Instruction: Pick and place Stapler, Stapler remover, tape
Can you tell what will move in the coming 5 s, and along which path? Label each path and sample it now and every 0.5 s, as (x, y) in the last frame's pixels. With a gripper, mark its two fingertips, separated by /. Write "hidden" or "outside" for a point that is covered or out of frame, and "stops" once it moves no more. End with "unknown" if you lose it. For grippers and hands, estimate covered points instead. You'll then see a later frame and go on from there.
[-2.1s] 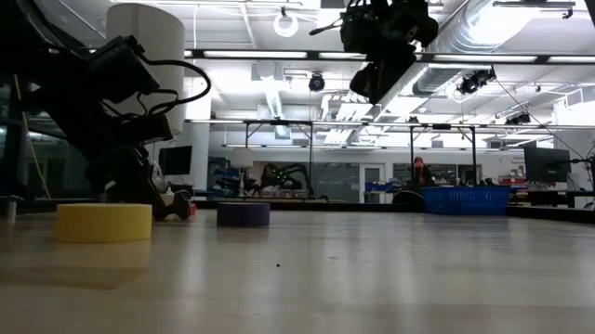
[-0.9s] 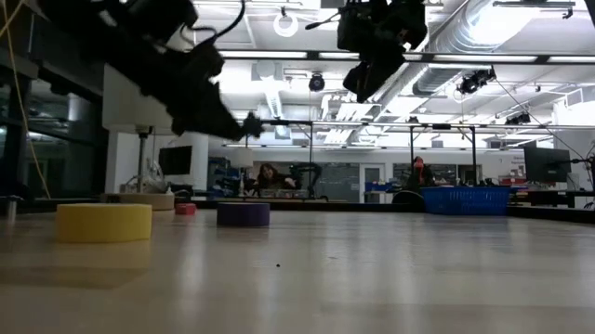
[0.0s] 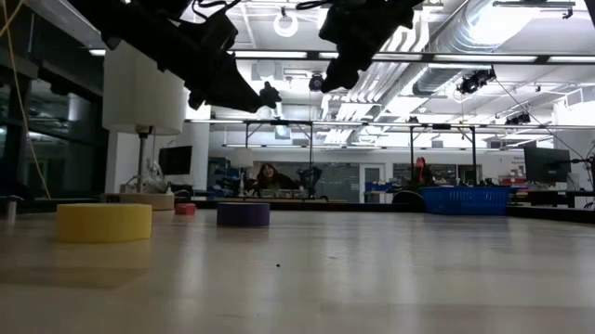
black staple remover: (269, 96) (274, 83) (277, 76) (278, 75) (278, 74) (278, 73) (278, 73) (300, 93) (370, 101) (436, 104) hidden
robot's left gripper: (256, 106)/(258, 103) (263, 94)/(266, 90) (266, 88)/(268, 85) (266, 88)/(268, 85) (268, 86)/(269, 83) (268, 86)/(269, 83) (267, 87)/(269, 84) (266, 90)/(268, 85) (265, 91)/(268, 85) (259, 98)/(263, 95) (258, 99)/(263, 96)
robot's right gripper: (326, 83)/(323, 89) (315, 72)/(312, 87) (300, 56)/(291, 70) (280, 62)/(273, 75) (279, 71)/(274, 82) (279, 75)/(276, 81) (277, 76)/(276, 79) (295, 92)/(293, 96) (368, 114)/(367, 120) (469, 93)/(466, 99) outside

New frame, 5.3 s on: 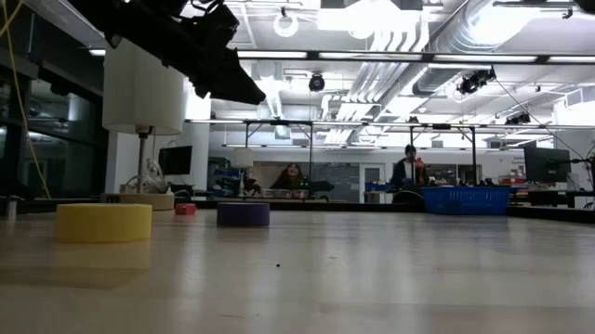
robot's left gripper: (258, 99)/(263, 96) (258, 99)/(263, 95) (258, 99)/(263, 95) (259, 99)/(263, 95) (258, 99)/(263, 95) (256, 86)/(261, 83) (243, 89)/(248, 87) (217, 122)/(227, 118) (188, 153)/(200, 148) (180, 178)/(199, 174) (171, 197)/(195, 197)
robot's right gripper: outside outside outside outside outside outside outside (503, 140)/(523, 147) (422, 135)/(435, 144) (403, 129)/(415, 140) (403, 128)/(414, 139)

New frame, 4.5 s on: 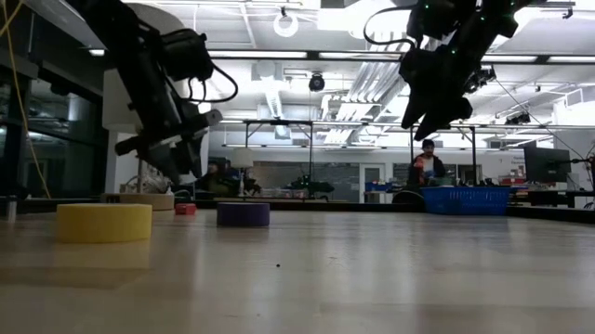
small red stapler: (185, 209) (185, 209) (185, 209) (185, 209) (185, 209) (187, 209) (202, 201) (254, 157) (273, 103) (222, 45) (95, 13)
robot's left gripper: (180, 178)/(199, 174) (171, 197)/(195, 197) (175, 208)/(198, 209) (173, 210)/(196, 212) (173, 211)/(194, 213) (178, 213)/(188, 213) (193, 208)/(197, 208) (265, 154)/(267, 151) (284, 107)/(285, 102) (227, 51)/(225, 42) (91, 19)/(90, 3)
robot's right gripper: (403, 129)/(415, 140) (403, 128)/(414, 139) (402, 128)/(413, 139) (402, 128)/(413, 139) (402, 128)/(413, 139) (402, 128)/(413, 139) (402, 127)/(411, 138) (369, 88)/(371, 105) (354, 70)/(356, 87) stops

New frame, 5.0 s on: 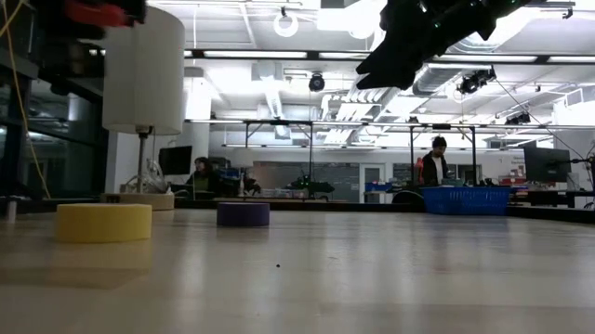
robot's left gripper: (91, 19)/(90, 3) outside outside outside outside outside outside outside outside (22, 185)/(81, 171) (71, 198)/(113, 193)
robot's right gripper: (356, 72)/(356, 86) (357, 72)/(355, 85) (360, 76)/(357, 88) (361, 78)/(358, 89) (362, 79)/(359, 90) (362, 79)/(359, 90) (361, 79)/(358, 90) (361, 79)/(359, 91) (363, 82)/(360, 93) (369, 89)/(365, 100) (373, 93)/(369, 103)

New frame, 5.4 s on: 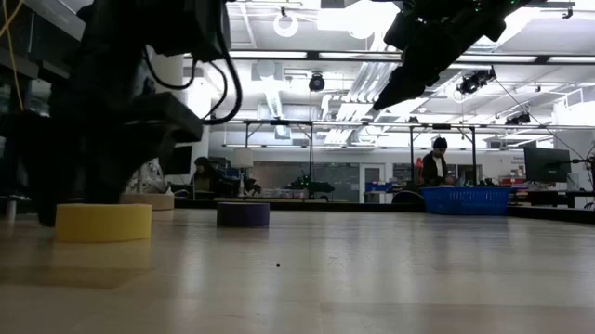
yellow tape roll: (104, 223) (105, 216) (131, 199) (265, 117) (314, 75) (349, 28) (359, 13) (363, 5) (366, 2) (375, 24) (385, 53)
robot's left gripper: (51, 222)/(92, 222) (46, 225)/(68, 226) (109, 207)/(115, 207) (249, 127)/(254, 125) (303, 82)/(306, 81) (339, 38)/(342, 36) (347, 25)/(350, 22) (351, 19)/(353, 17) (355, 15)/(357, 12) (350, 19)/(361, 10) (320, 25)/(336, 17)
robot's right gripper: (379, 98)/(373, 108) (381, 99)/(375, 109) (381, 99)/(375, 109) (377, 95)/(371, 106) (384, 40)/(372, 58) (372, 7)/(362, 27) outside/(357, 6) outside outside outside (365, 34)/(365, 36)

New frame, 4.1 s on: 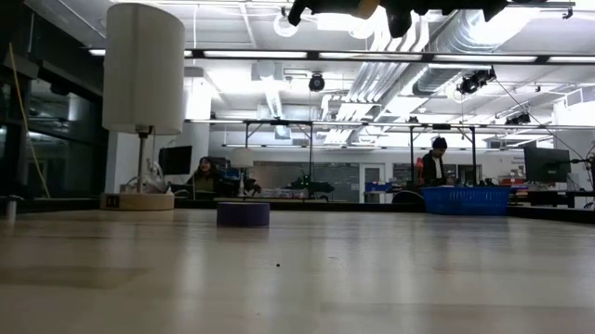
yellow tape roll: (366, 1) (377, 30) (387, 59) (412, 102) (442, 148) (456, 165) (462, 176) (459, 181) (454, 184) (449, 185) (448, 185)
robot's left gripper: (355, 14)/(358, 11) (348, 20)/(362, 9) (310, 29)/(326, 21) (294, 35)/(308, 30) (277, 48)/(289, 47) (258, 58)/(267, 61) (259, 58)/(266, 61) (258, 58)/(266, 61) (258, 58)/(267, 61) (254, 59)/(264, 62) (239, 67)/(251, 67)
robot's right gripper: outside outside/(362, 1) (367, 46)/(368, 48) (404, 102)/(406, 103) (424, 147)/(427, 148) (449, 168)/(452, 167) (453, 177)/(456, 177) (451, 177)/(459, 177) (445, 176)/(456, 177) (431, 167)/(442, 170) (417, 134)/(427, 138)

